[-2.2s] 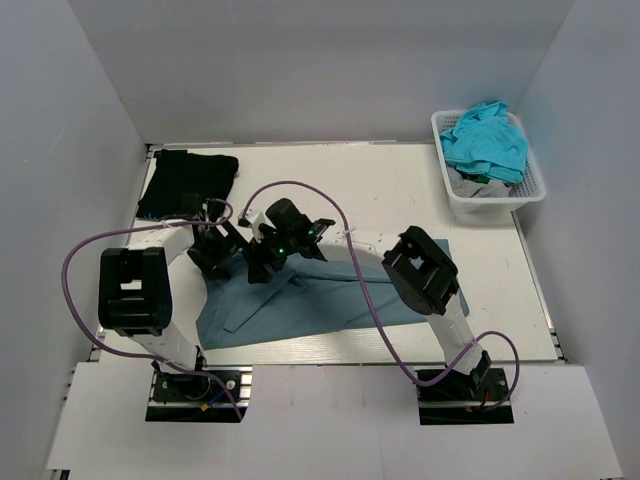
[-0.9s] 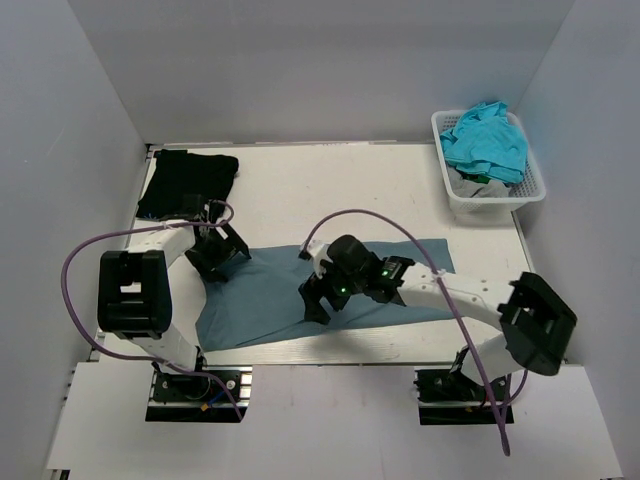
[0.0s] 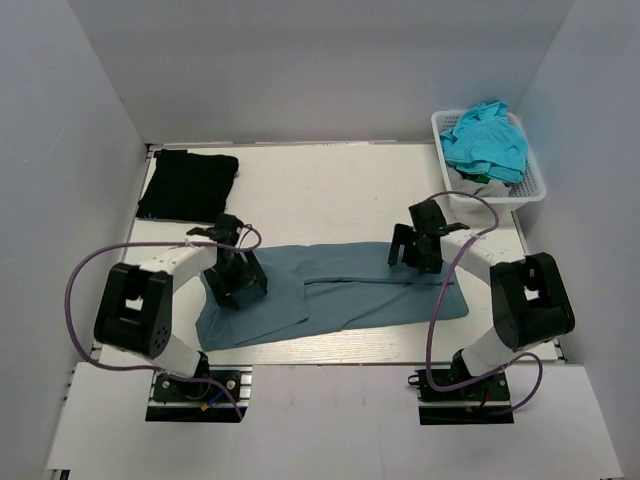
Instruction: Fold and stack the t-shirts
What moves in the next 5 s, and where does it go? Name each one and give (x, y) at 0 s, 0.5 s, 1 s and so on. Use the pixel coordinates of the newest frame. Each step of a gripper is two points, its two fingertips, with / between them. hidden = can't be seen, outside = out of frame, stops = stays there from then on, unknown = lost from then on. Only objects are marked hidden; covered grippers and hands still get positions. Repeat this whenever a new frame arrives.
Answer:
blue-gray t-shirt: (320, 291) (338, 261) (322, 251) (317, 246) (317, 245) (317, 245) (317, 245) (317, 244) (317, 237) (317, 214) (317, 208)
robot's left gripper: (238, 306)/(265, 291) (278, 210)/(302, 197) (322, 162)/(342, 155) (305, 160)/(327, 151) (266, 177)/(295, 165) (254, 347)/(281, 332) (266, 347)/(281, 340) (279, 342)/(279, 342) (283, 308)/(283, 308) (284, 243)/(284, 243) (287, 216)/(287, 216)
robot's right gripper: (391, 264)/(419, 270) (358, 316)/(383, 308) (314, 346)/(326, 326) (312, 329)/(328, 308) (340, 307)/(368, 297) (346, 335)/(374, 329) (349, 344)/(366, 341) (354, 343)/(354, 343) (348, 317)/(348, 317) (343, 249)/(343, 249) (348, 222)/(348, 222)

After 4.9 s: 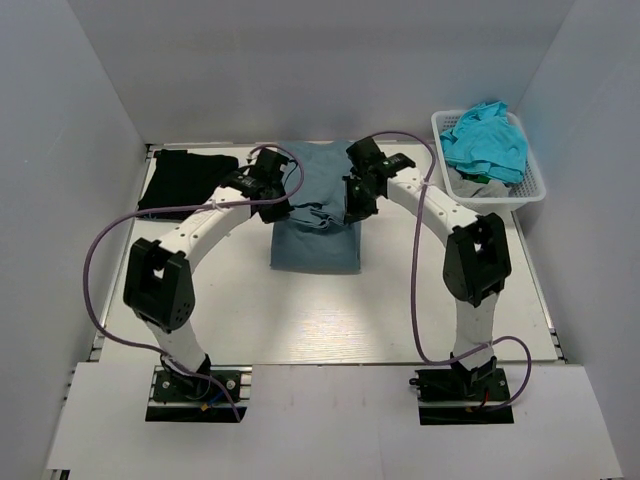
blue-gray t-shirt: (317, 208) (317, 206) (317, 205) (317, 205) (317, 205) (319, 214) (322, 239) (327, 246) (328, 243) (328, 241) (326, 237)
robot's left gripper: (286, 217)/(286, 217) (280, 212)/(289, 209) (259, 192)/(285, 178) (259, 263)/(286, 251) (270, 263)/(283, 256) (279, 262)/(279, 262) (273, 280)/(273, 280) (278, 257)/(278, 257) (287, 223)/(287, 223) (292, 210)/(292, 210) (284, 185)/(309, 171)
robot's right gripper: (346, 222)/(346, 222) (342, 215)/(350, 216) (345, 191)/(368, 200) (351, 250)/(374, 259) (346, 256)/(359, 263) (353, 265)/(353, 265) (368, 284)/(368, 284) (371, 271)/(371, 271) (375, 233)/(375, 233) (369, 212)/(369, 212) (357, 185)/(379, 195)

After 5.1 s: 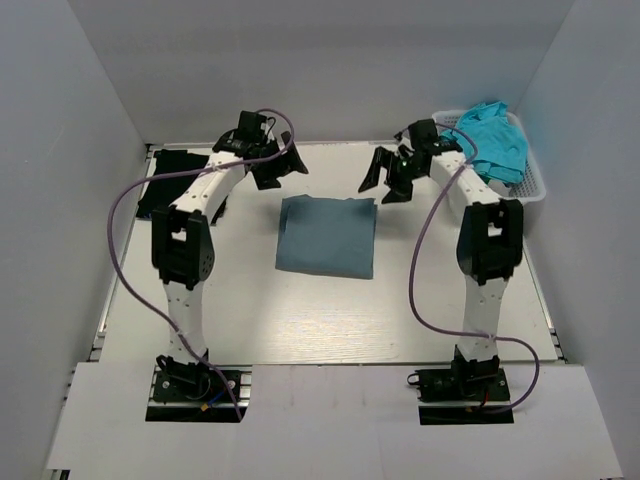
blue-gray t-shirt: (326, 237) (326, 237) (323, 234) (323, 233) (323, 233) (324, 233) (322, 233) (279, 210) (251, 188) (229, 177) (216, 169)
robot's left gripper: (283, 185)/(308, 172) (304, 209)/(328, 198) (296, 211)/(320, 200) (268, 190)/(297, 187) (265, 235)/(294, 234) (277, 227)/(298, 225) (291, 223)/(291, 223) (261, 184)/(261, 184) (238, 155)/(238, 155) (216, 143)/(216, 143) (197, 129)/(197, 129)
robot's right gripper: (359, 190)/(381, 201) (340, 194)/(359, 203) (341, 196)/(356, 208) (369, 174)/(392, 176) (397, 238)/(424, 239) (399, 254)/(427, 257) (405, 252)/(433, 256) (409, 255)/(438, 262) (409, 253)/(437, 260) (405, 247)/(432, 255) (399, 239)/(425, 248)

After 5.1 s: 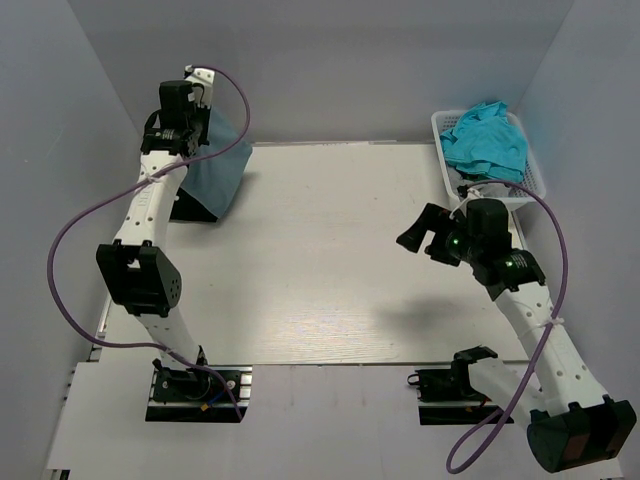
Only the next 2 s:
blue-gray t-shirt: (215, 168) (208, 172) (199, 179) (192, 185) (186, 186)
robot's left gripper: (196, 129)/(196, 129) (183, 138)/(183, 138) (162, 149)/(162, 149) (130, 168)/(160, 164) (159, 145)/(192, 136)
robot's right gripper: (399, 238)/(425, 247) (393, 231)/(419, 240) (388, 226)/(412, 237) (381, 227)/(405, 238) (384, 237)/(407, 245)

